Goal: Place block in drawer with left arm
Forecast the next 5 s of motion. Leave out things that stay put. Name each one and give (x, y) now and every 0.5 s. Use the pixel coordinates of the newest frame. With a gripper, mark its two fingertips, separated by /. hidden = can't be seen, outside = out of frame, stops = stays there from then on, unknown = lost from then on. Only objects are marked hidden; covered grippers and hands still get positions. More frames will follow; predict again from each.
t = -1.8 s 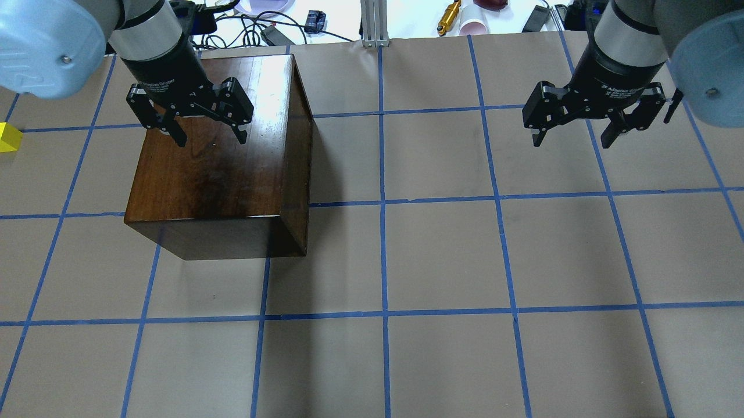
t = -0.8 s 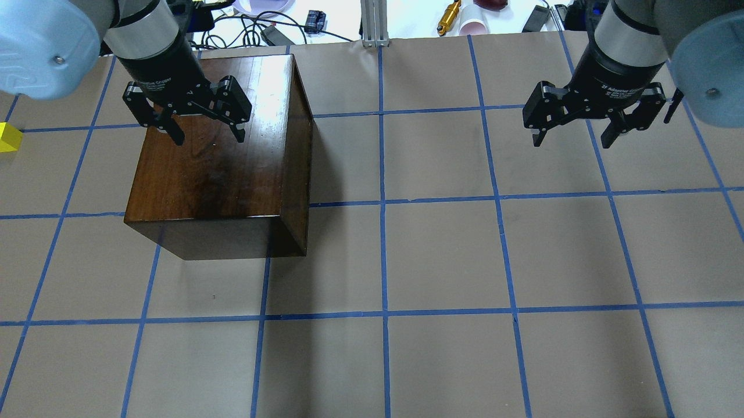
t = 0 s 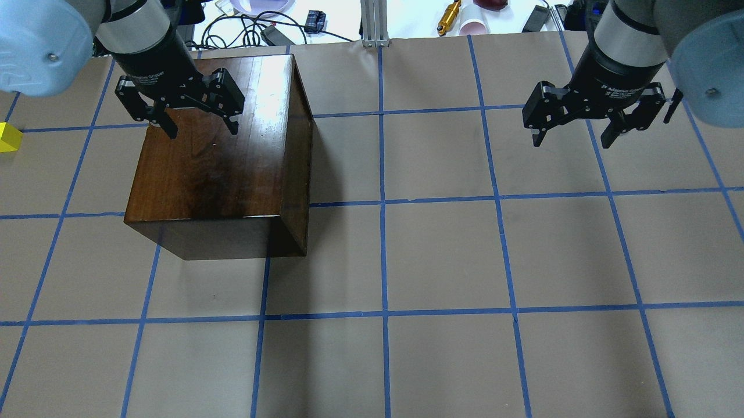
left gripper: (172, 136)/(235, 132) (132, 124)/(191, 116) (78, 120)/(131, 109) (60, 125)/(104, 114) (83, 135)/(117, 126) (104, 148)/(135, 136) (117, 156)/(144, 142) (124, 160)/(147, 142) (123, 159)/(146, 142) (119, 156)/(144, 142) (111, 157)/(139, 144)

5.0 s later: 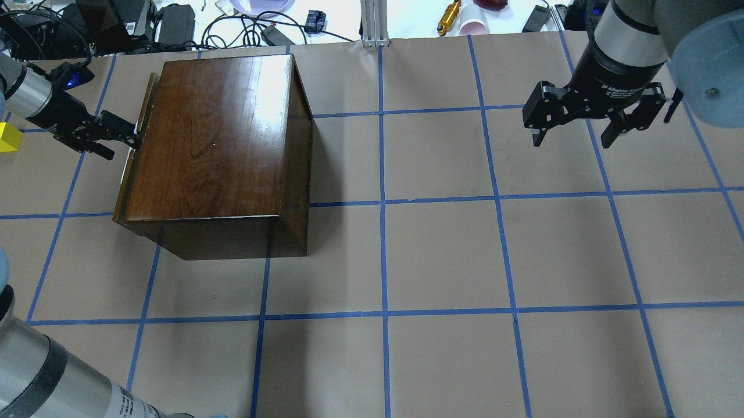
wooden drawer: (195, 153) (192, 153) (188, 153) (181, 154) (173, 154) (167, 154) (154, 155) (148, 156) stops
left gripper: (112, 157)/(139, 144) (107, 155)/(137, 145) (103, 152)/(135, 145) (98, 150)/(128, 145) (88, 148)/(118, 145) (80, 148)/(111, 147) (68, 140)/(99, 145) (62, 137)/(95, 144) (55, 131)/(90, 142) (23, 124)/(59, 131) outside

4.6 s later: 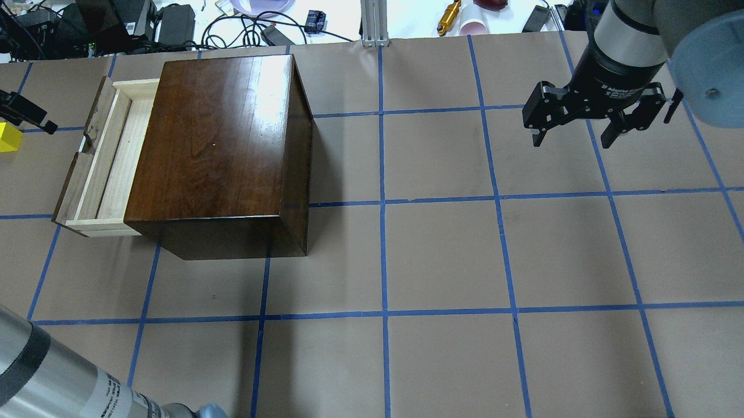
yellow block: (8, 137) (8, 137) (8, 137) (8, 137) (8, 137) (8, 137) hidden hidden hidden (24, 74) (80, 92)
left gripper: (19, 123)/(55, 130) outside outside outside (0, 135)/(13, 127) (0, 145)/(17, 137) outside outside outside (9, 75)/(37, 77) (56, 86)/(97, 94)

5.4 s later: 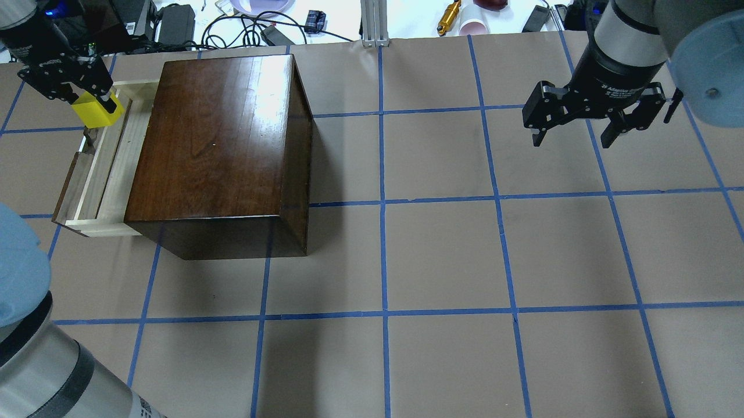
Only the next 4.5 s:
yellow block: (98, 108) (119, 124) (129, 133) (134, 140) stops
left gripper: (73, 101)/(114, 109) (98, 117)/(135, 125) (107, 125)/(145, 128) (102, 124)/(146, 117) (91, 107)/(138, 103) (103, 93)/(158, 93) (166, 99)/(227, 96) (187, 128)/(249, 127) (183, 140)/(244, 139) (177, 145)/(237, 143)

